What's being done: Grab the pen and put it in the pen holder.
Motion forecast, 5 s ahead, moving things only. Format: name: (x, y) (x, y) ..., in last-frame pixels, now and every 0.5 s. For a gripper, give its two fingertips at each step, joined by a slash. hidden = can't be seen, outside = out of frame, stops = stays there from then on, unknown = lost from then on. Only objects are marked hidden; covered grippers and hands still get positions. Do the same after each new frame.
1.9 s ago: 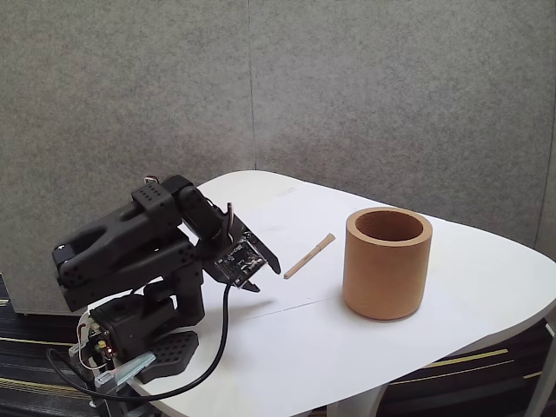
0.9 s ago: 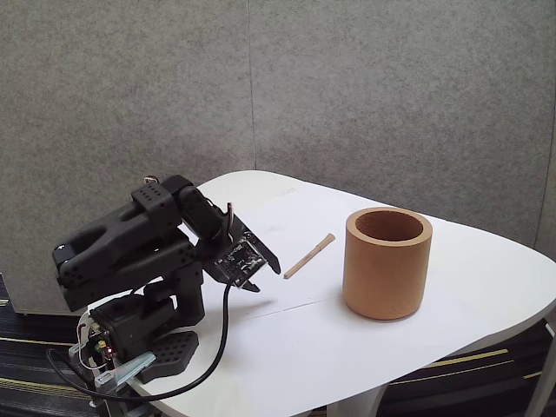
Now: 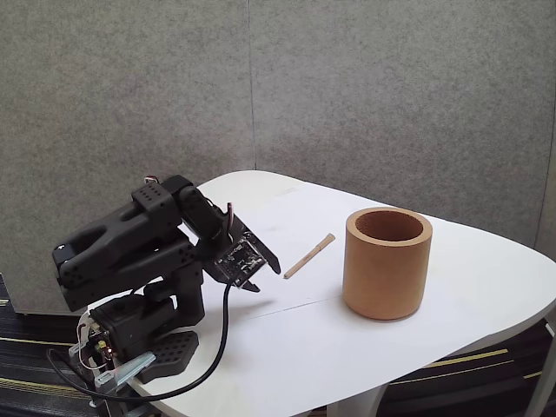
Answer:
gripper: (238, 311)/(248, 301) (238, 311)/(248, 301) (238, 311)/(248, 301) (238, 311)/(248, 301) (238, 312)/(248, 301) (256, 275)/(265, 263) (296, 218)/(305, 207) (300, 224)/(313, 217) (310, 243)/(323, 238) (299, 265)/(311, 261) (300, 265)/(307, 263)

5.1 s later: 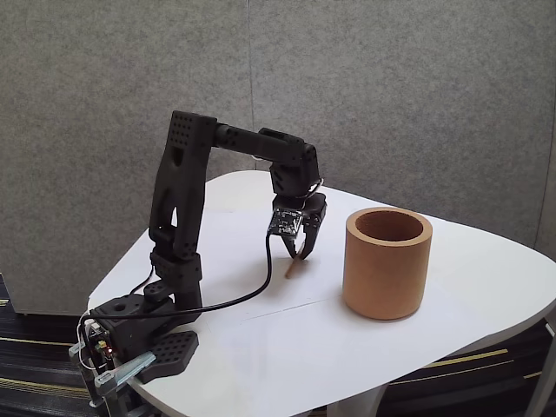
light brown pen: (300, 252) (300, 252) (314, 199) (335, 151) (357, 103) (387, 96) (391, 144) (384, 178) (383, 190) (376, 215) (375, 235)
gripper: (301, 265)/(301, 265) (300, 265)/(300, 265) (319, 216)/(319, 216) (313, 112)/(313, 112) (337, 93)/(337, 93) (390, 83)/(390, 83) (399, 140)/(399, 140) (391, 163)/(391, 163) (391, 172)/(391, 172) (381, 206)/(381, 206) (381, 207)/(380, 206)

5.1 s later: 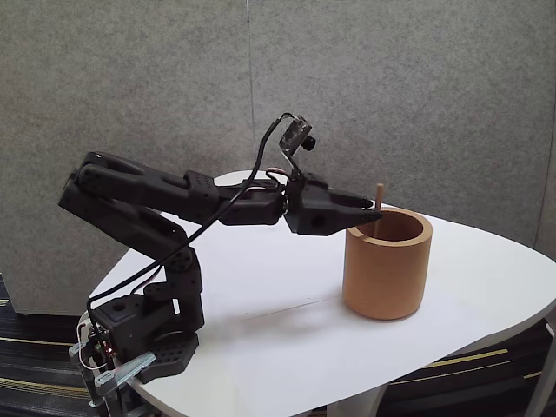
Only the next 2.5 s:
gripper: (382, 207)/(378, 202) (389, 186)/(381, 178) (382, 69)/(372, 64) (333, 116)/(328, 103) (278, 223)/(282, 209) (255, 293)/(263, 281)

